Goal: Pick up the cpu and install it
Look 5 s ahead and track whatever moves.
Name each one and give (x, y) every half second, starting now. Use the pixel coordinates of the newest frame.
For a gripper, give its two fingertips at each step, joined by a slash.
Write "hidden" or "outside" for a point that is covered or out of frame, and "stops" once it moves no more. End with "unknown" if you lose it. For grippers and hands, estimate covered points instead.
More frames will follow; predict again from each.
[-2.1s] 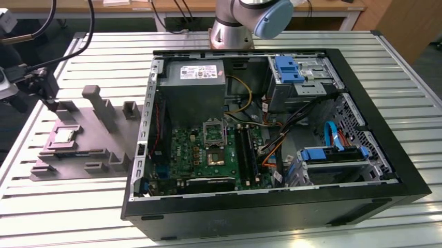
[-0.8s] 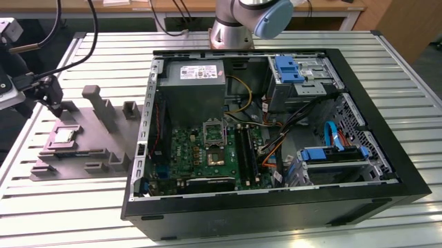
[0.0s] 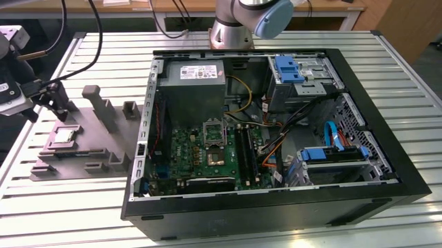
gripper: (66, 123)/(41, 125) (66, 124)/(41, 125) (66, 124)/(41, 126) (67, 124)/(41, 126) (68, 127)/(43, 129) (70, 130)/(45, 132) (71, 131)/(47, 133) (71, 131)/(47, 133) (72, 132)/(47, 134) (73, 133)/(48, 135) (74, 135)/(50, 137)

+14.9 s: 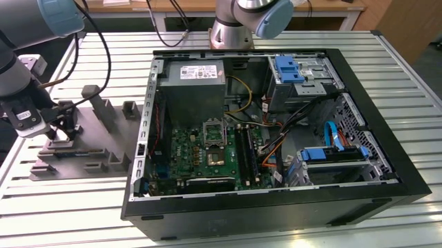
silver CPU chip: (63, 135) (61, 134) (59, 132) (58, 130) (57, 129) stops
gripper: (75, 141)/(59, 142) (74, 139)/(58, 141) (73, 138)/(56, 139) (71, 136)/(54, 137) (70, 135)/(53, 136) stops

